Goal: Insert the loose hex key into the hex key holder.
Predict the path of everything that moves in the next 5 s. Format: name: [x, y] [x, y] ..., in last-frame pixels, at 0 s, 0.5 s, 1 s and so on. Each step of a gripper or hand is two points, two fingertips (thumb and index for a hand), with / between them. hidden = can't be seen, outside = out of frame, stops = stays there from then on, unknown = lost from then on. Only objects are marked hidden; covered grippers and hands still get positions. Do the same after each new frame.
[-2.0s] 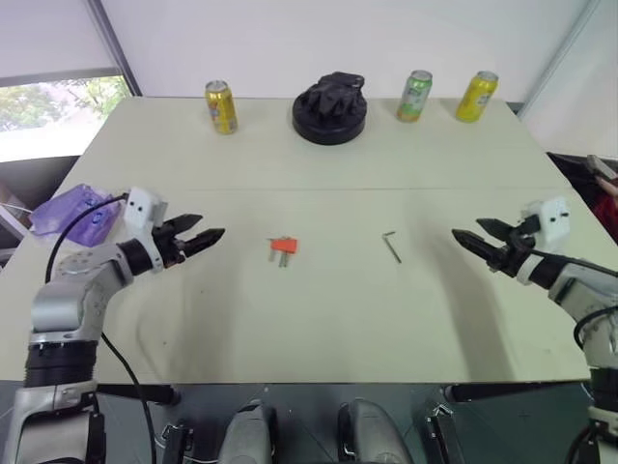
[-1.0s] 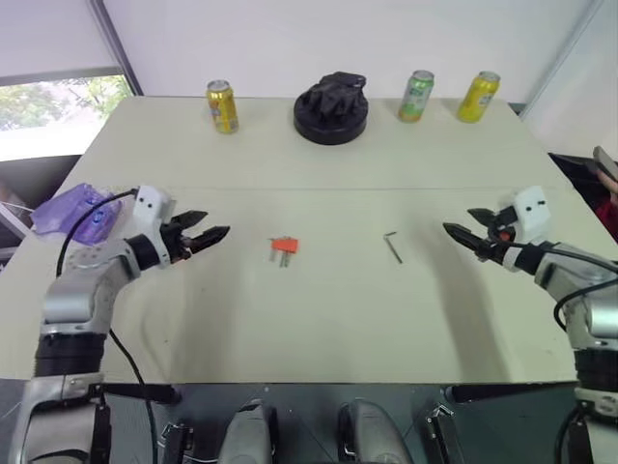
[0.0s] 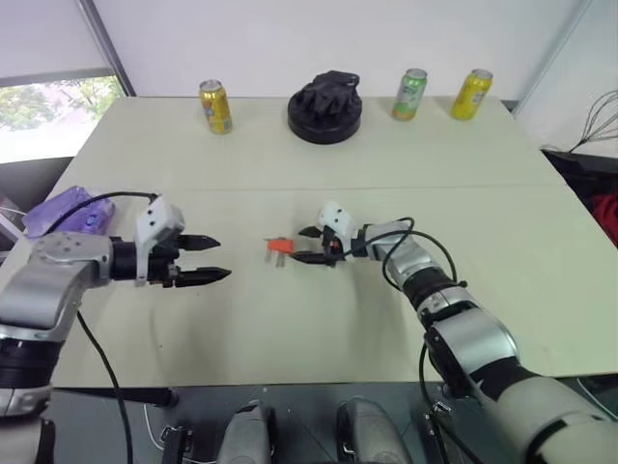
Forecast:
orange hex key holder: [280, 247] [280, 247] [287, 233] [293, 219] [301, 194] [305, 180] [305, 175] [308, 181] [308, 182] [307, 176] [308, 172]
thin black cable: [596, 128] [606, 97] [609, 113] [612, 130] [604, 143] stops
left gripper: [232, 273]/[221, 244] [235, 268]/[221, 241] [241, 259]/[227, 233] [248, 250]/[232, 225] [262, 231]/[245, 207] [294, 192]/[278, 176] [306, 187]/[289, 172] [317, 178]/[304, 169] [319, 181]/[310, 170] [321, 181]/[300, 166] [321, 175]/[305, 169]
right gripper: [289, 255]/[297, 233] [280, 254]/[288, 232] [289, 233]/[295, 225] [298, 212]/[302, 219] [308, 180]/[312, 199] [310, 164]/[318, 183] [310, 160]/[318, 178] [313, 165]/[321, 184] [313, 167]/[321, 186] [312, 158]/[319, 178] [314, 156]/[321, 176]

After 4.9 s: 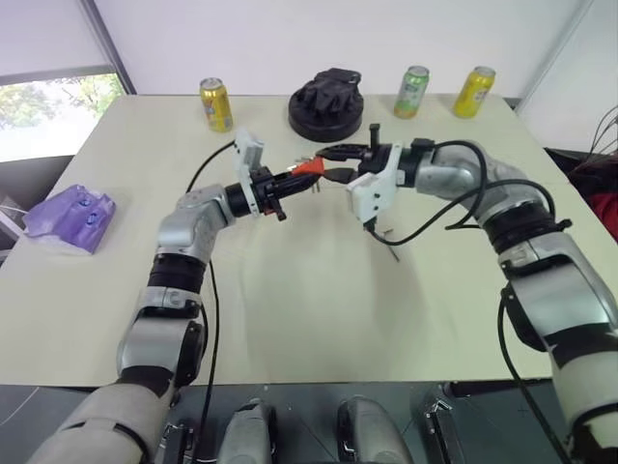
orange hex key holder: [309, 170] [304, 181] [305, 179] [306, 177] [306, 174] [307, 172] [301, 176] [299, 210] [296, 214] [296, 214] [304, 191]
silver hex key: [388, 244] [388, 244] [388, 244] [388, 244] [388, 244] [388, 244] [392, 246] [392, 246] [388, 245] [383, 244] [360, 152]
thin black cable: [604, 143] [601, 147] [596, 149] [591, 152] [601, 130] [592, 147] [597, 179] [597, 174] [601, 130] [602, 130] [600, 158]
left gripper: [321, 175]/[304, 171] [324, 176]/[308, 161] [323, 172]/[308, 162] [321, 168]/[309, 162] [321, 170]/[305, 162] [319, 171]/[308, 167] [312, 178]/[304, 174] [307, 214]/[300, 204] [304, 218]/[296, 208] [304, 218]/[296, 209] [313, 194]/[305, 186]
right gripper: [315, 154]/[322, 173] [310, 167]/[317, 187] [311, 164]/[318, 183] [312, 161]/[318, 180] [313, 158]/[319, 177] [315, 155]/[319, 176] [345, 165]/[349, 209] [371, 246]/[397, 227] [356, 244]/[377, 221] [364, 233]/[371, 226] [355, 136]/[361, 133]
human hand: outside [599, 133]/[584, 138] [593, 138]/[580, 144] [587, 143]/[575, 150] [606, 139]/[595, 141] [603, 142]/[599, 147] [612, 152]/[605, 158] [612, 135]/[604, 134] [607, 138]/[592, 129] [604, 140]/[591, 136] [609, 138]/[601, 140]

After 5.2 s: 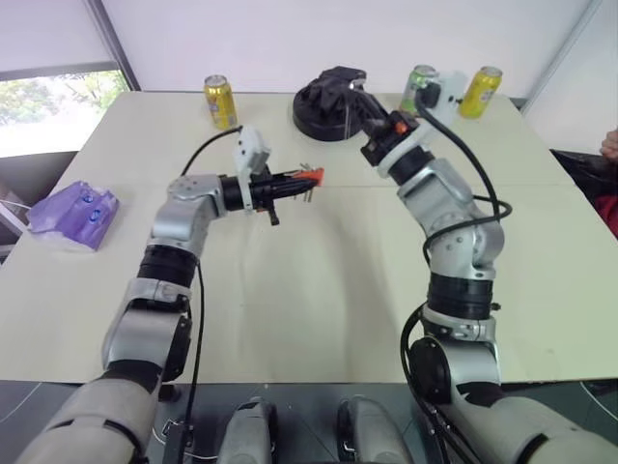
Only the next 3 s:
orange hex key holder: [308, 180] [320, 173] [322, 166] [321, 163] [319, 160] [305, 183] [283, 212]
silver hex key: [350, 106] [337, 119] [334, 125] [336, 126] [334, 144] [315, 184] [293, 213]
thin black cable: [599, 172] [600, 151] [596, 174] stops
left gripper: [318, 182]/[309, 175] [329, 176]/[319, 169] [330, 169]/[321, 162] [330, 165]/[320, 159] [329, 162]/[318, 156] [315, 185]/[305, 180] [292, 214]/[282, 209]
right gripper: [350, 89]/[357, 86] [335, 103]/[342, 100] [330, 107]/[338, 104] [333, 109]/[341, 107] [333, 120]/[346, 118] [330, 137]/[355, 129] [333, 154]/[364, 131]
human hand: [612, 136]/[605, 142] [611, 137]/[602, 140] [612, 145]/[608, 155] [612, 145]/[607, 155] [611, 144]/[604, 153] stops

